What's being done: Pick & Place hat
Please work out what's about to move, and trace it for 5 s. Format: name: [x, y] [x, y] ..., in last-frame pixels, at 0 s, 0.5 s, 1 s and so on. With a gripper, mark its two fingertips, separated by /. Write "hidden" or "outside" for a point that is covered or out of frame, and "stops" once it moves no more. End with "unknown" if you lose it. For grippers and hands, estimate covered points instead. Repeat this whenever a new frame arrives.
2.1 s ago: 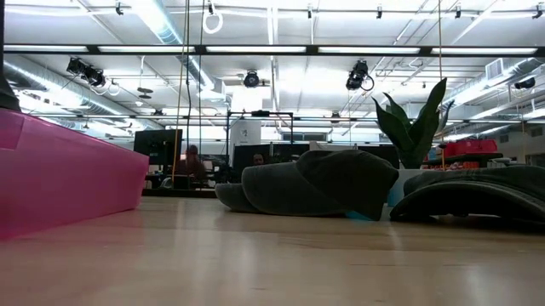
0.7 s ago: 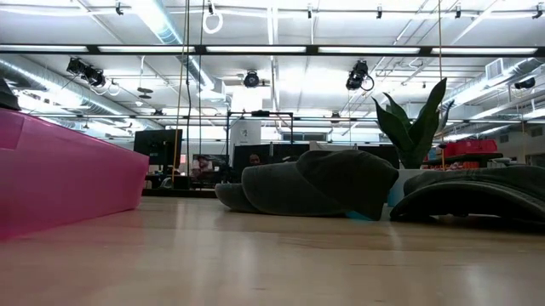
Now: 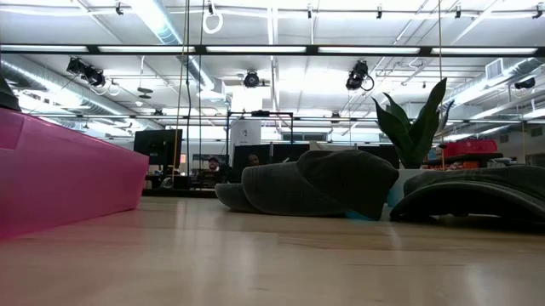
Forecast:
tan baseball cap: hidden hidden hidden hidden [262, 2] [263, 2] [264, 3] [265, 3] [230, 3] [196, 2] [147, 8]

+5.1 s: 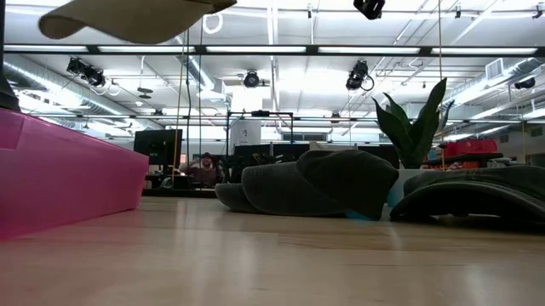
tan baseball cap: [141, 9] [148, 13] hidden [128, 3] [73, 25] [57, 54] [51, 74] [48, 93] [47, 110] [47, 118] [47, 119]
robot's left gripper: outside outside outside outside outside outside outside outside [15, 97]/[16, 95] [42, 118]/[42, 117] [45, 122]/[45, 117]

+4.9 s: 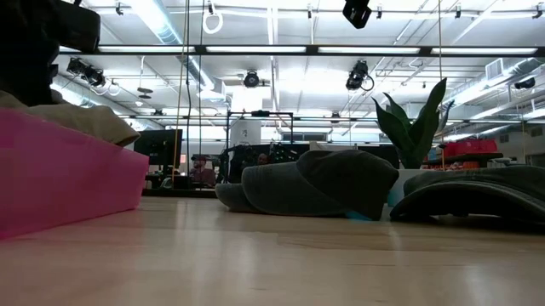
dark gray baseball cap: [322, 184] [322, 184] [322, 184] [322, 184] [322, 184] [322, 184] [323, 184] [326, 184] [320, 172] [318, 167] [332, 185]
dark gray baseball cap: [289, 189] [289, 189] [289, 189] [289, 189] [289, 189] [289, 189] [290, 189] [293, 189] [291, 181] [291, 178] [298, 190]
robot's left gripper: [50, 120]/[51, 117] [23, 124]/[21, 104] [63, 129]/[74, 108] [124, 104]/[137, 84] [223, 22]/outside [229, 88]/[254, 63] [208, 166]/[240, 153] [216, 194]/[249, 182] [225, 202]/[239, 196] [228, 180]/[228, 180] [237, 122]/[239, 120]

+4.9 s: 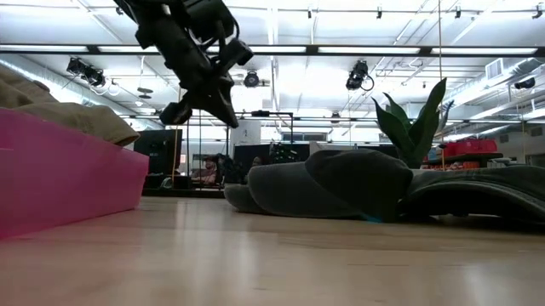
dark gray baseball cap: [332, 185] [332, 185] [338, 184] [347, 185] [342, 137] [324, 37] [323, 11] [328, 5] hidden hidden hidden
robot's left gripper: [235, 126]/[235, 126] [239, 152]/[258, 134] [252, 179]/[276, 158] [279, 154]/[281, 152] [281, 95]/[281, 94] outside outside outside outside outside outside
robot's right gripper: outside outside outside outside outside outside outside/[370, 2] outside outside outside outside

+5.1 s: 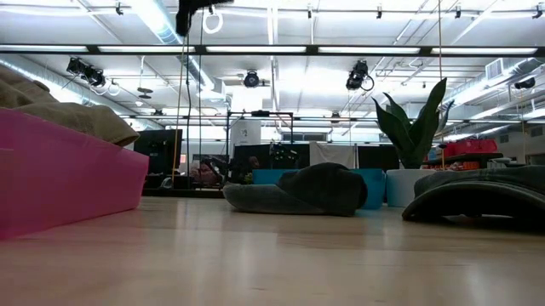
dark gray baseball cap: hidden [301, 17] [302, 84] [310, 132] [311, 146] [311, 153] [317, 156] [324, 160] [329, 164] [333, 168] [336, 170]
robot's left gripper: outside [225, 25]/[233, 3] stops
robot's right gripper: outside outside [292, 56]/[294, 59] [295, 100]/[297, 102] [294, 124]/[295, 126] [295, 132]/[296, 133] [315, 146]/[317, 147] [328, 149]/[331, 150] [331, 156]/[333, 157] [340, 179]/[342, 179] [346, 174]/[348, 174]

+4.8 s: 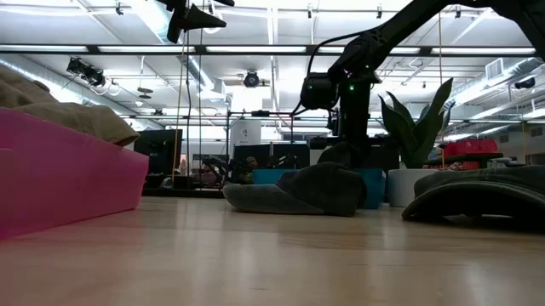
robot's left gripper: [226, 24]/[233, 5] [226, 24]/[233, 5] [226, 24]/[233, 5] [226, 24]/[233, 5] [226, 24]/[233, 5] [226, 24]/[233, 5] [226, 24]/[233, 4] [226, 24]/[233, 4] [205, 56]/[217, 34] [212, 81]/[230, 60] [224, 138]/[246, 122]
robot's right gripper: [348, 179]/[351, 179] [344, 170]/[346, 170] [343, 168]/[345, 168] [344, 169]/[346, 168] [349, 182]/[350, 181] [352, 181]/[359, 179] [328, 157]/[352, 156] [326, 116]/[351, 120] [342, 44]/[362, 55] [367, 15]/[387, 33] outside/[372, 24]

